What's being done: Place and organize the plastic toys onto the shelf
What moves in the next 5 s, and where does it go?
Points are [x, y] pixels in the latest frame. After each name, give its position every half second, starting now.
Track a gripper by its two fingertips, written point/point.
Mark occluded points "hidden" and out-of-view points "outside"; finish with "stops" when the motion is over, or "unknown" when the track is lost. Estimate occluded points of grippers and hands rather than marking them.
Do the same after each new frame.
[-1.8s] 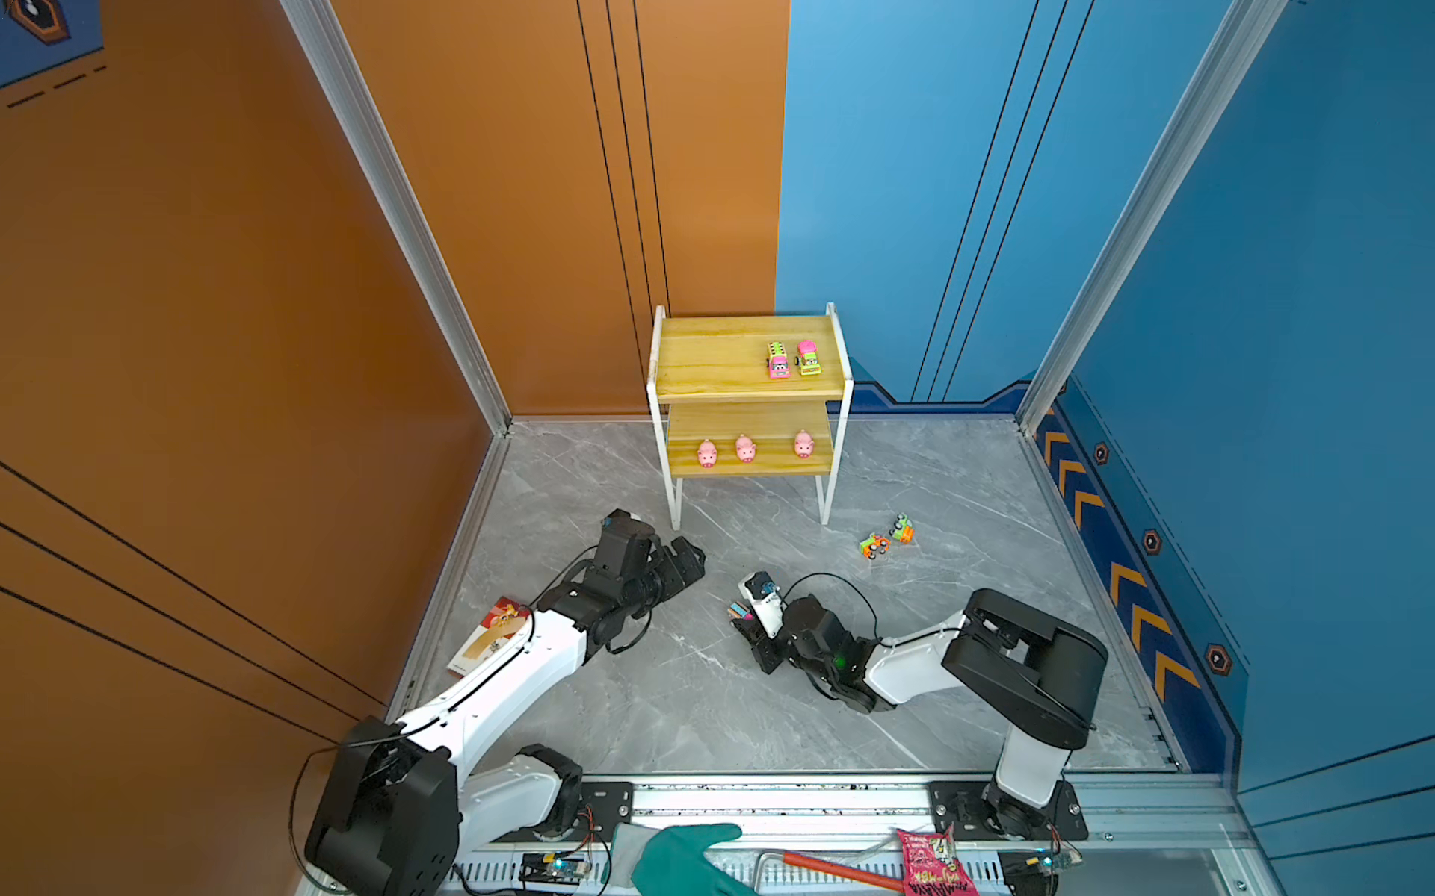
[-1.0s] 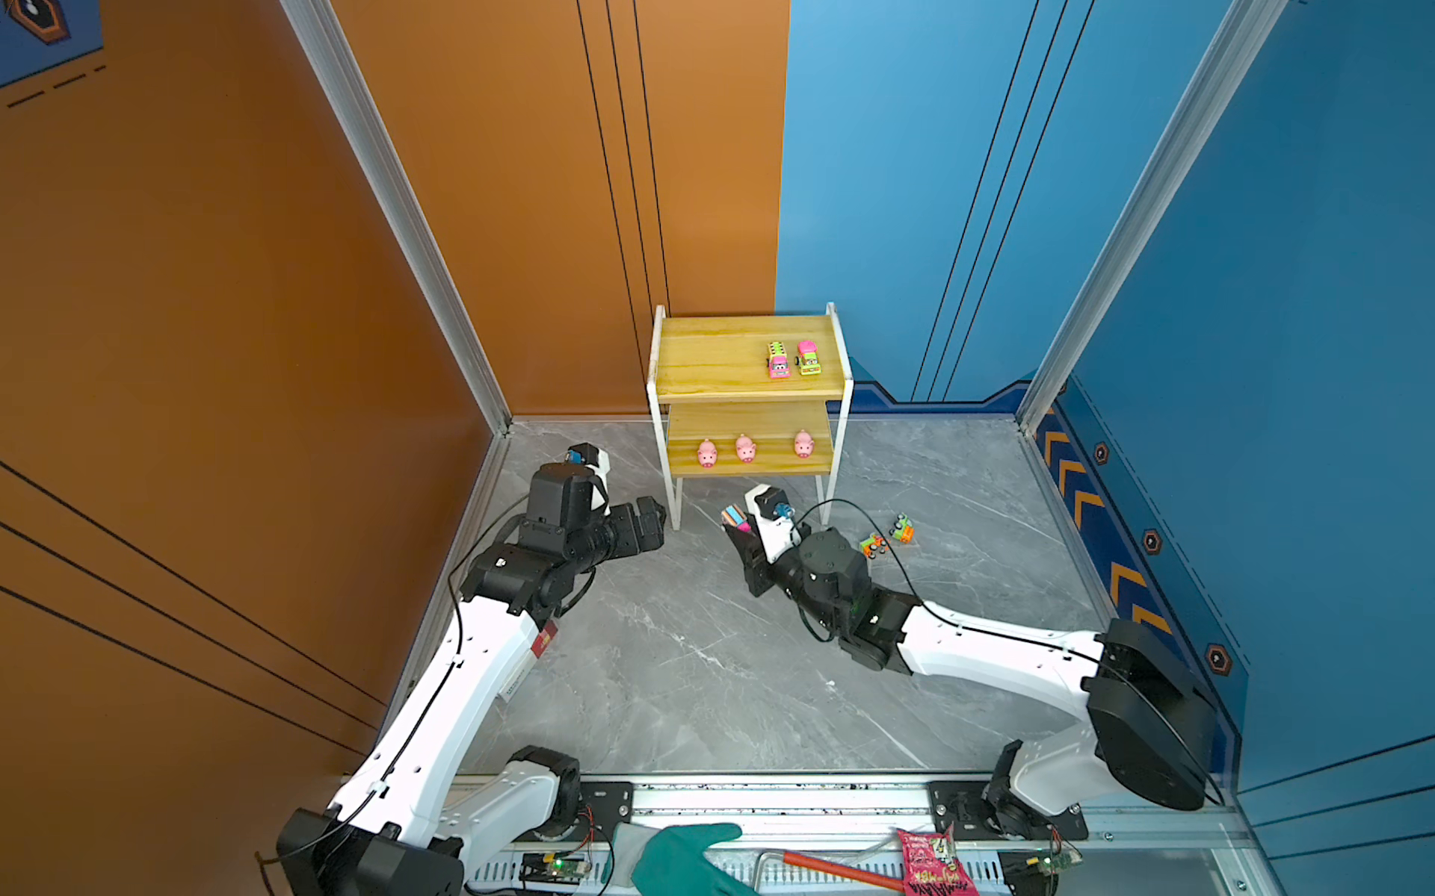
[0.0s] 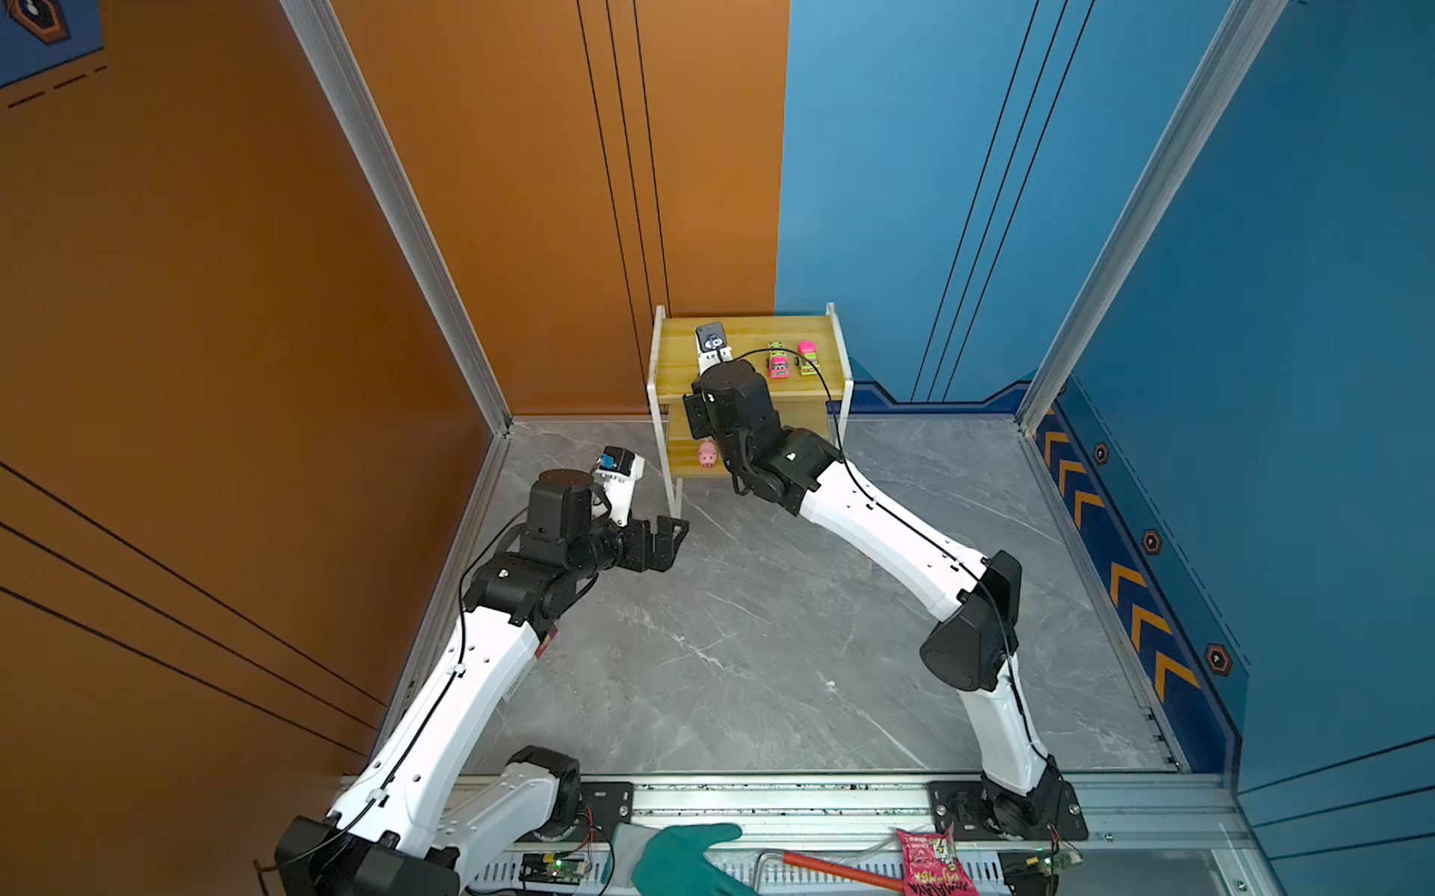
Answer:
robot's left gripper: [634, 514]/[687, 526] [639, 515]/[691, 528] [639, 516]/[691, 528] [639, 516]/[692, 528] [640, 517]/[692, 529] [653, 521]/[705, 536] [694, 544]/[744, 568] [706, 562]/[755, 589] stops
robot's right gripper: [702, 376]/[719, 371] [723, 366]/[739, 363] [733, 357]/[749, 355] [726, 356]/[757, 352] [703, 345]/[745, 336] [791, 372]/[839, 365] [937, 484]/[976, 497] [903, 514]/[938, 530] [888, 508]/[920, 522] [886, 519]/[914, 531] [895, 523]/[911, 530]

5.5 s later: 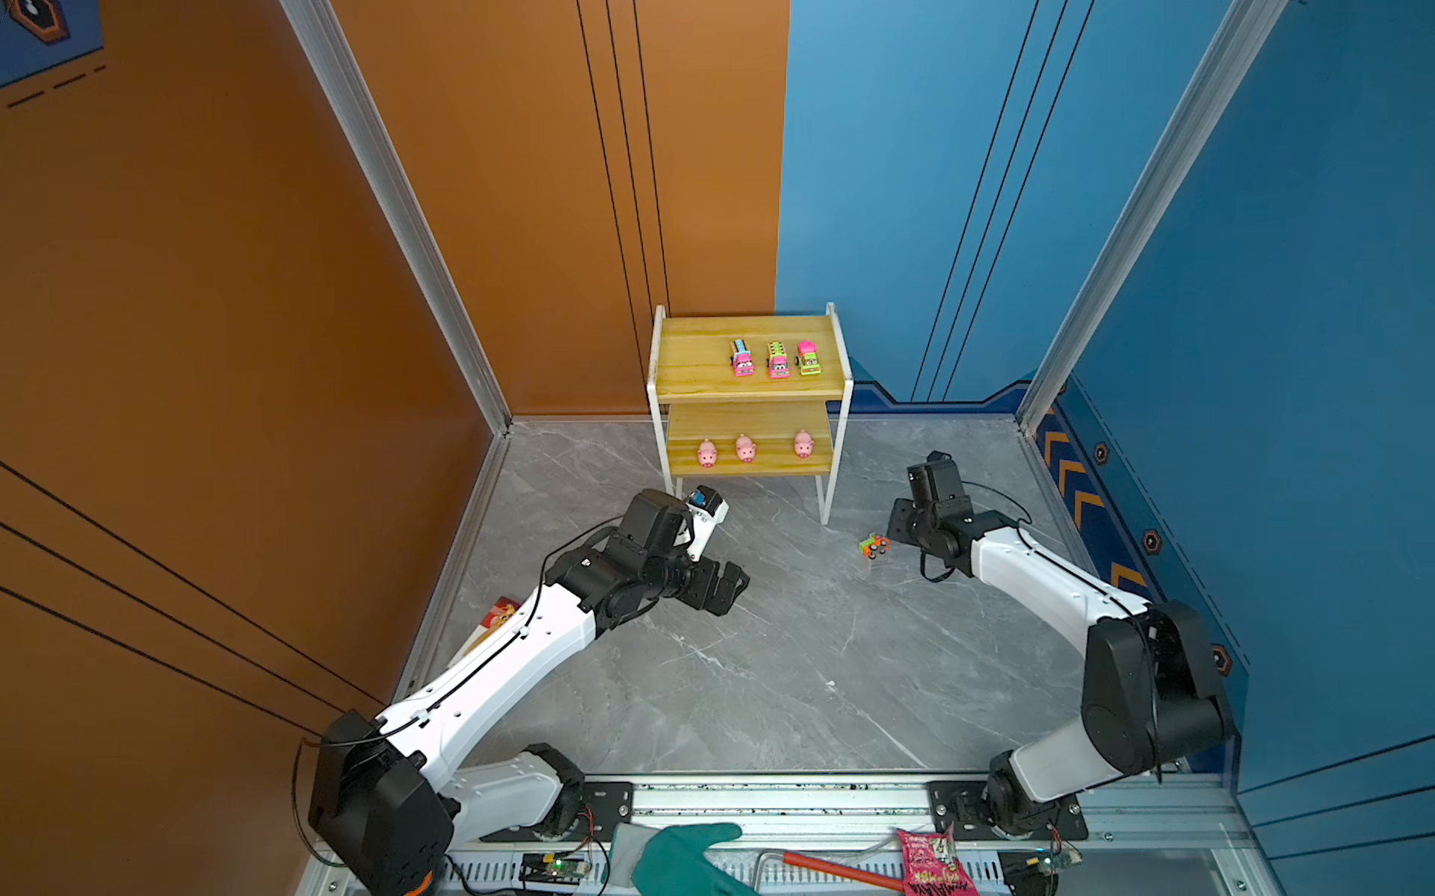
robot's left gripper: [697, 558]/[746, 582] [670, 543]/[722, 559] [640, 528]/[694, 536] [632, 529]/[687, 536] [648, 578]/[706, 573] [678, 607]/[723, 581] [706, 613]/[742, 590] [723, 615]/[752, 595] stops
robot's right gripper: [897, 518]/[916, 523] [794, 603]/[811, 596] [737, 616]/[752, 604] [712, 615]/[732, 600] [783, 574]/[809, 567] [806, 582]/[834, 577] stops

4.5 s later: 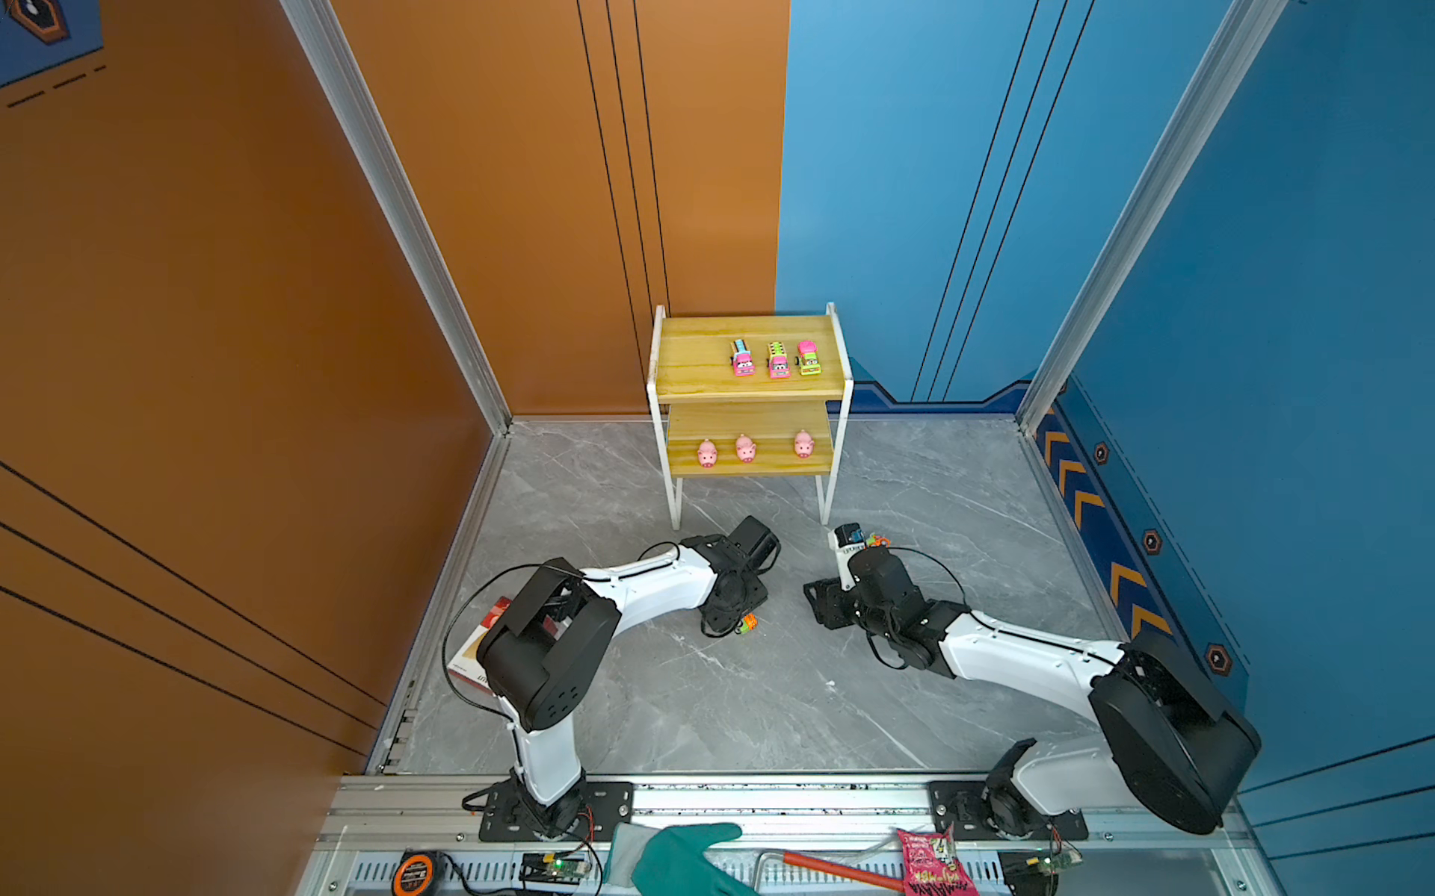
green and orange toy truck: [744, 620] [747, 620] [748, 619] [743, 611] [746, 593] [747, 600] [747, 601] [747, 600] [747, 600] [747, 600] [738, 591]
robot's left gripper: [730, 617]/[752, 600] [723, 624]/[750, 606] [731, 620]/[749, 607] [729, 610]/[743, 600] [734, 587]/[747, 573] [735, 585]/[747, 570] [728, 578]/[752, 560] [737, 596]/[771, 590] [733, 595]/[761, 596] [737, 595]/[756, 594] [733, 591]/[751, 584]
robot's right gripper: [805, 590]/[832, 584] [805, 590]/[832, 585] [806, 592]/[833, 587] [780, 612]/[806, 600] [761, 602]/[783, 596] [745, 586]/[764, 582] [762, 602]/[782, 596] [784, 589]/[806, 580] [793, 591]/[817, 583] [793, 594]/[817, 585] [769, 619]/[793, 610]

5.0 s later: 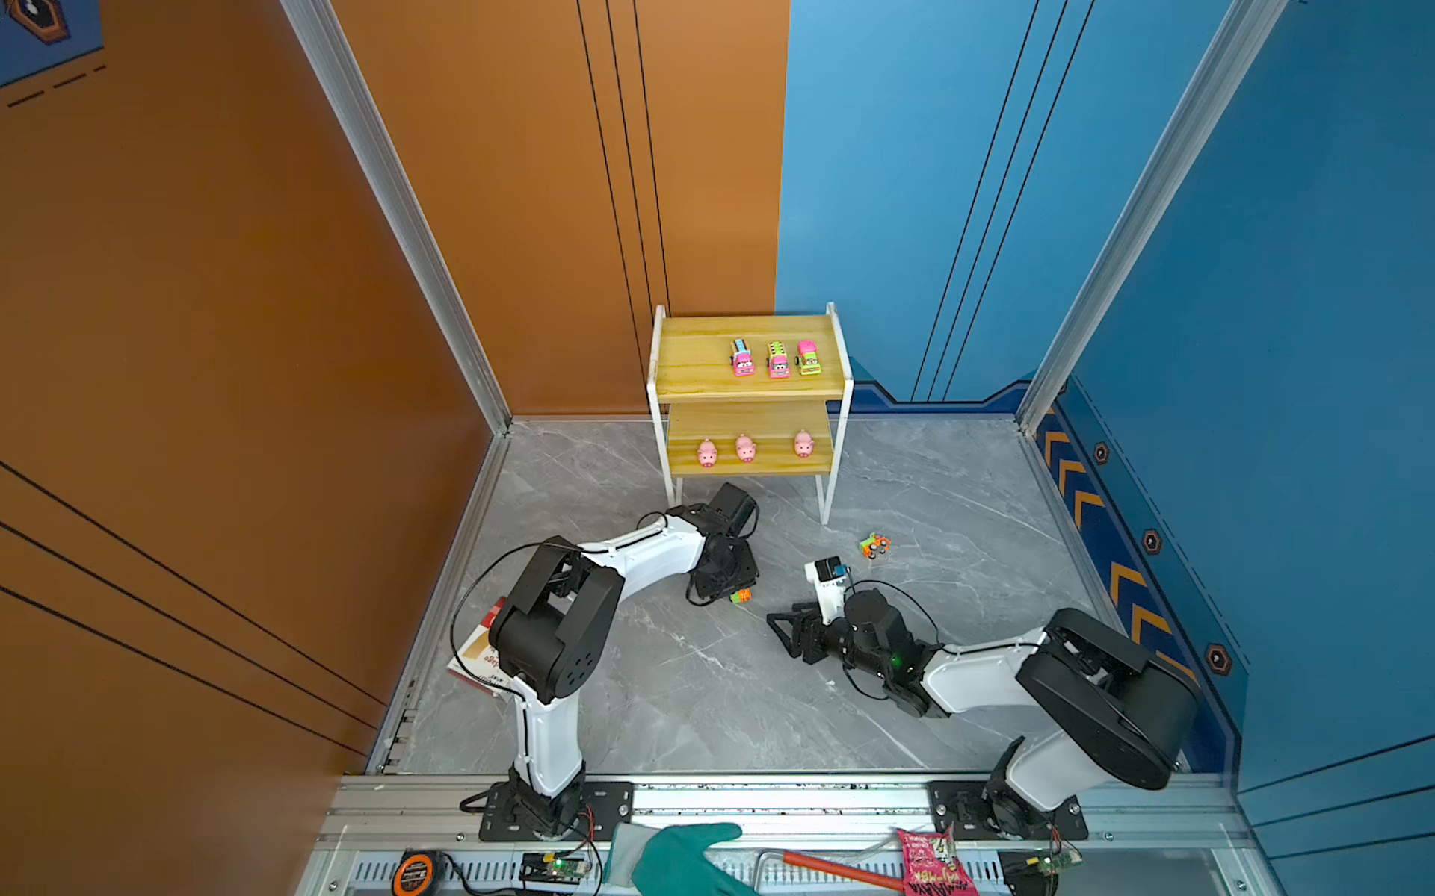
green and orange toy truck: [738, 591] [747, 587] [750, 581] [753, 578] [746, 582] [735, 601] [724, 627] [726, 627] [731, 614] [731, 598] [726, 594]
robot's left gripper: [733, 591]/[751, 584] [743, 586]/[758, 576] [744, 584]/[758, 572] [750, 579]/[763, 566] [731, 583]/[758, 558] [667, 594]/[706, 571] [646, 617]/[686, 595] stops
robot's right gripper: [769, 619]/[793, 610] [753, 596]/[772, 596] [745, 586]/[762, 590] [745, 575]/[754, 577] [745, 576]/[754, 575] [725, 630]/[734, 620] [717, 641]/[731, 619] [727, 644]/[744, 621] [741, 626]/[758, 606] [744, 601]/[763, 583] [735, 589]/[757, 570]

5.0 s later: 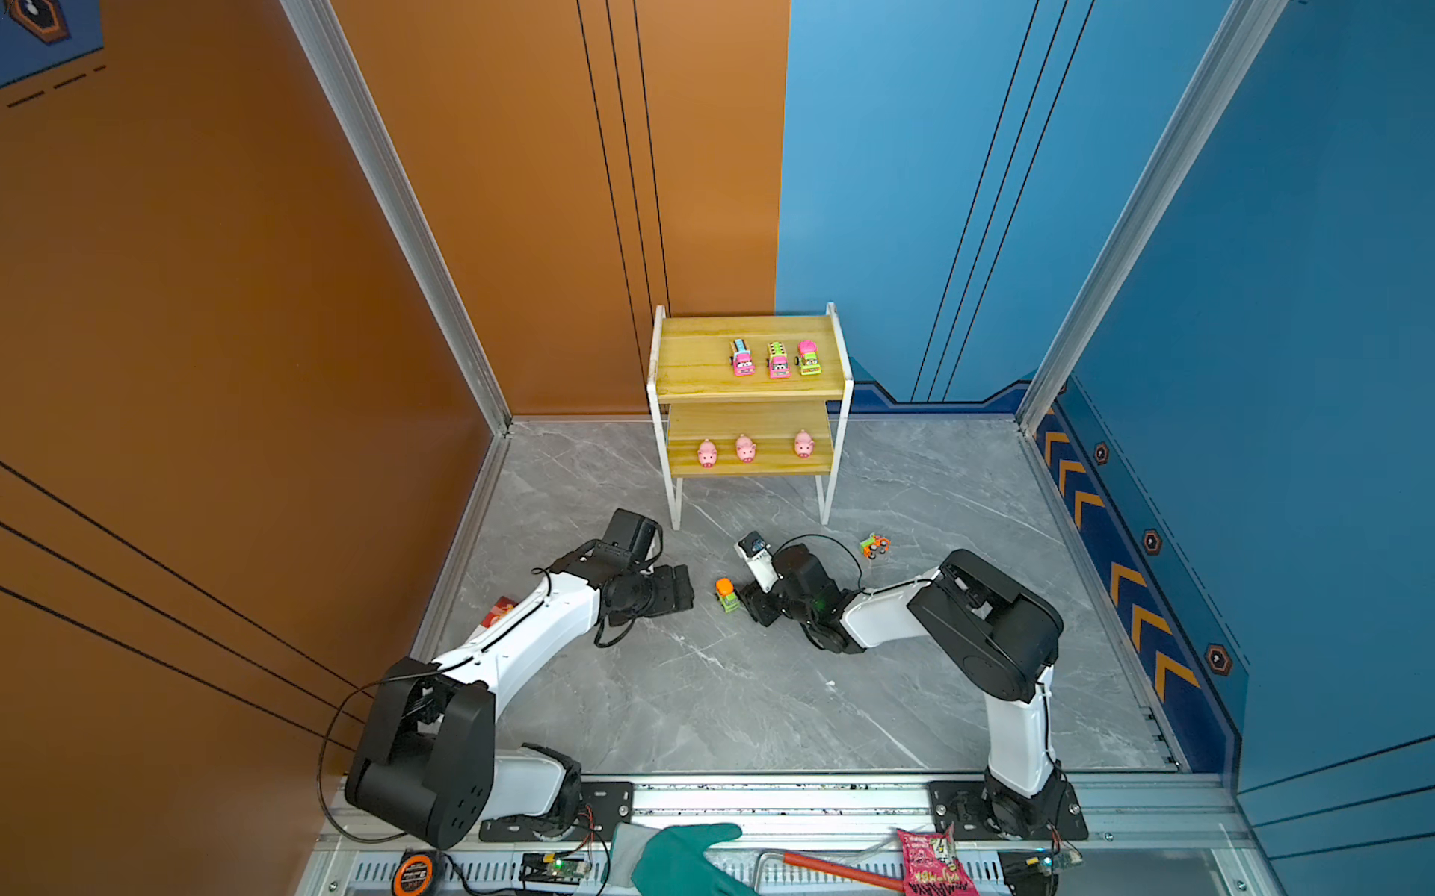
green and orange toy truck: [726, 594] [726, 594] [726, 594] [726, 594] [726, 594] [724, 594] [710, 551] [707, 458] [705, 392] [700, 362] [703, 364]
robot's left gripper: [643, 607]/[693, 596] [637, 560]/[693, 562] [644, 557]/[698, 572] [648, 550]/[701, 572] [648, 549]/[701, 572] [643, 546]/[697, 569] [622, 540]/[679, 557] [590, 518]/[651, 521] [602, 485]/[664, 488] [613, 490]/[673, 497] [616, 494]/[674, 501]
robot's right gripper: [735, 589]/[757, 570] [755, 578]/[783, 560] [726, 611]/[758, 594] [719, 609]/[750, 595] [716, 598]/[742, 587] [715, 597]/[727, 591] [708, 576]/[719, 570] [698, 461]/[713, 454] [695, 397]/[710, 391] [695, 363]/[710, 359] [699, 370]/[713, 366]

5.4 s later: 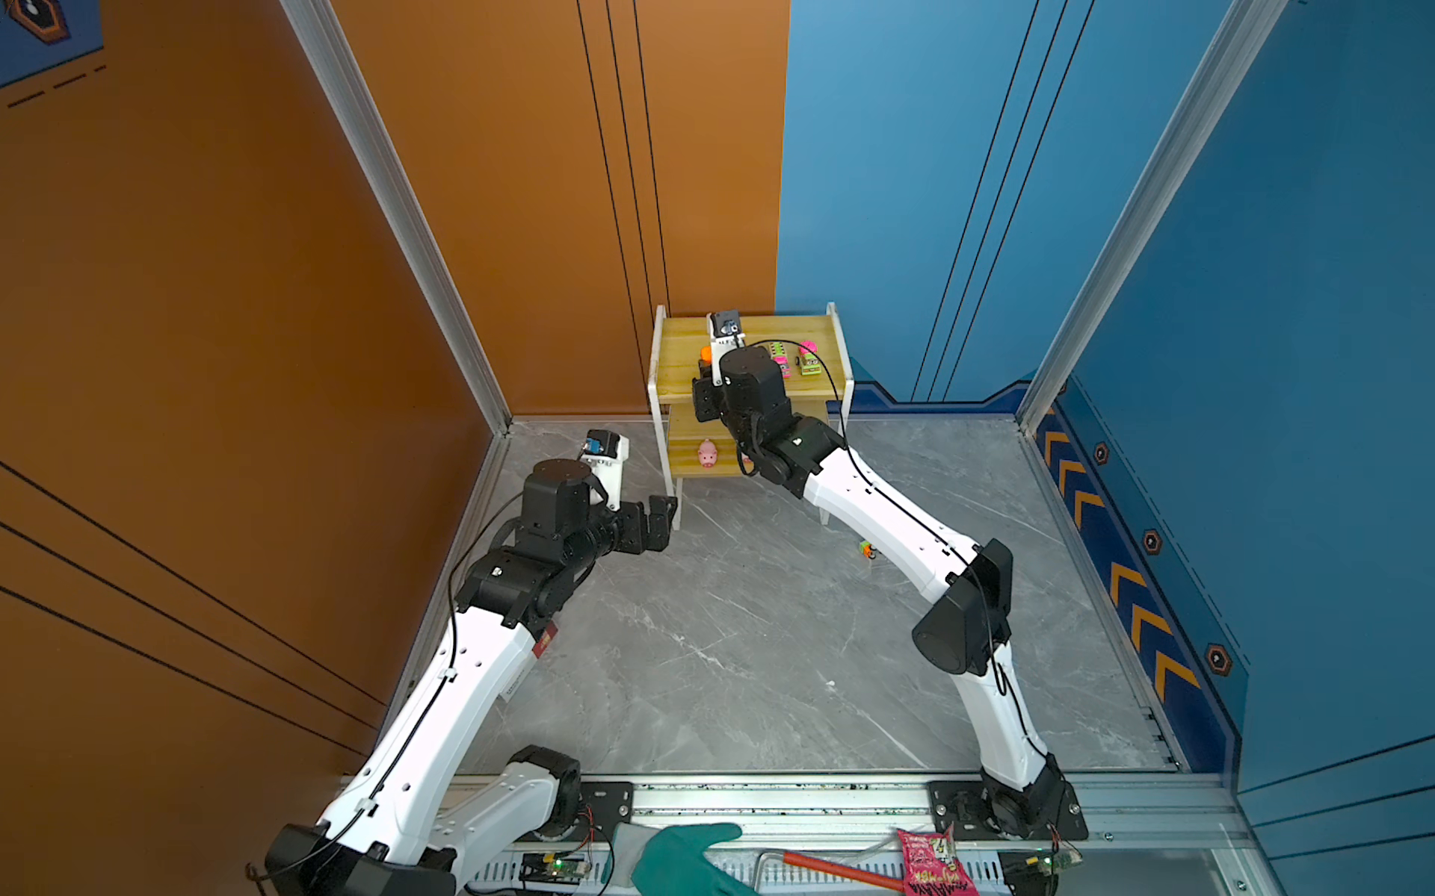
robot's left gripper: [618, 495]/[676, 503] [618, 495]/[676, 503] [618, 499]/[676, 506] [642, 506]/[698, 518] [683, 521]/[737, 545] [683, 521]/[737, 545] [681, 520]/[735, 543] [677, 518]/[731, 541] [674, 517]/[729, 538] [660, 511]/[715, 529] [673, 517]/[729, 539]
robot's right gripper: [702, 362]/[717, 360] [691, 360]/[724, 353] [683, 333]/[728, 319] [857, 379]/[905, 376] [914, 515]/[951, 531] [878, 527]/[912, 549] [862, 525]/[893, 550] [864, 535]/[882, 549] [858, 557]/[875, 568] [797, 582]/[815, 591] [826, 555]/[851, 567]

